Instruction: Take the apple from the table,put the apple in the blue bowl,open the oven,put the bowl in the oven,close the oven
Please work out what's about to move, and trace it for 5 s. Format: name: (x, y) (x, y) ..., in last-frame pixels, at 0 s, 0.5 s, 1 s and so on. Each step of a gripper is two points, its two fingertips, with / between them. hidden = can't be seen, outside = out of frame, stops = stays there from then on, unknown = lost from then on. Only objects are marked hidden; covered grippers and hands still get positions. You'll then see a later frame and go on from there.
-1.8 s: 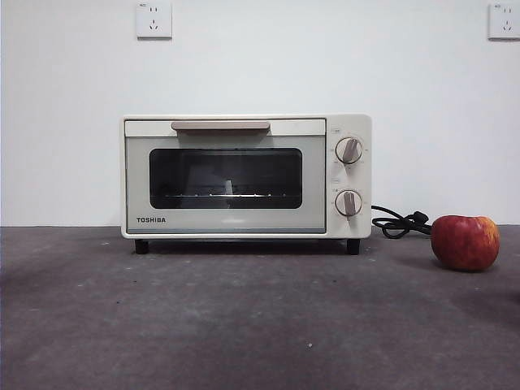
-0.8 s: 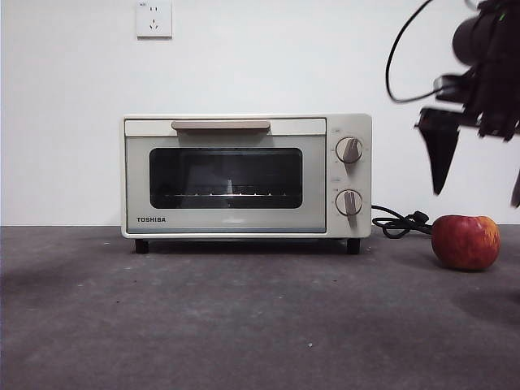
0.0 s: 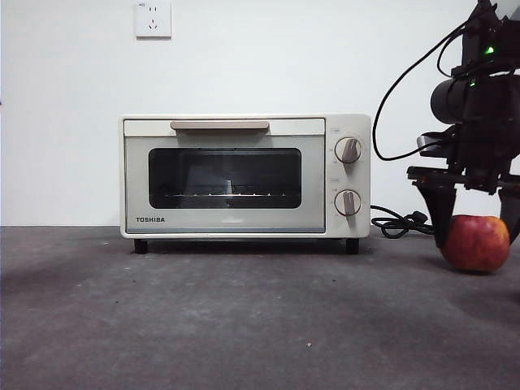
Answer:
red apple: (475, 244) (516, 83) hidden hidden hidden hidden hidden hidden hidden hidden hidden
oven door with glass window: (225, 175) (225, 175) (225, 175) (225, 175) (224, 175) (222, 176) (218, 194) (213, 222) (213, 242) stops
left gripper: outside (133, 82)/(137, 78) (171, 84)/(174, 80) (189, 97)/(192, 93) (198, 120)/(201, 117) (199, 128)/(203, 125) (188, 174)/(193, 170) (171, 234)/(176, 229) (161, 235)/(166, 230) (153, 146)/(158, 141) (92, 35)/(100, 28)
right gripper: (440, 247)/(509, 243) (487, 88)/(518, 86) outside outside outside outside outside outside outside outside outside

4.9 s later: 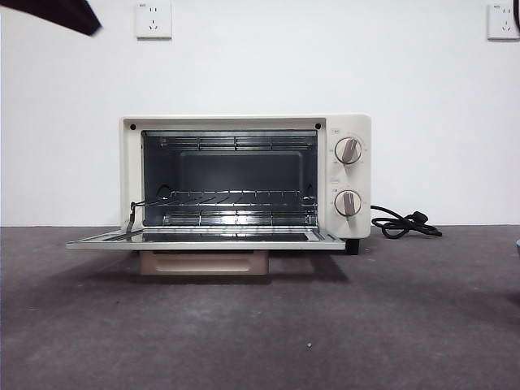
red apple: hidden hidden hidden hidden (367, 164) (273, 143) (260, 151) (265, 155) (262, 167) stops
blue bowl: hidden hidden hidden (497, 246) (376, 182) (278, 157) (262, 164) (264, 168) (263, 178) stops
right gripper: outside outside outside outside (435, 171)/(442, 171) (323, 152)/(327, 155) (302, 160)/(306, 163) (302, 163)/(306, 167) (295, 164)/(311, 170) (294, 163)/(314, 170) (298, 142)/(319, 148)

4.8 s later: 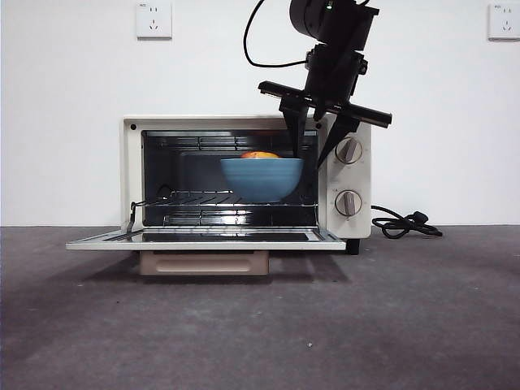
red apple: (261, 170) (261, 170) (261, 170) (261, 170) (261, 170) (261, 170) (261, 170) (261, 170) (261, 168) (262, 162) (262, 158)
blue bowl: (262, 180) (262, 180) (262, 180) (262, 180) (262, 180) (262, 180) (262, 180) (262, 180) (263, 177) (263, 170) (264, 166)
oven door with glass window: (213, 242) (213, 242) (213, 242) (213, 242) (213, 242) (213, 242) (213, 242) (213, 242) (214, 234) (217, 209) (220, 187)
left gripper: outside outside outside outside (39, 167)/(46, 162) (49, 255)/(56, 250) (55, 263)/(61, 258) (66, 270)/(71, 264) (78, 256)/(82, 251) (100, 224)/(104, 220) (121, 187)/(124, 184)
right gripper: (296, 163)/(317, 169) (301, 115)/(324, 120) (343, 19)/(366, 20) outside outside outside outside outside outside outside outside

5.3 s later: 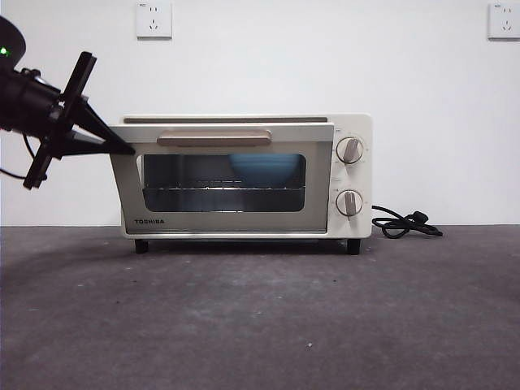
left gripper: (132, 154)/(135, 151) (135, 138)/(138, 135) (129, 116)/(132, 113) outside outside outside outside outside outside outside outside

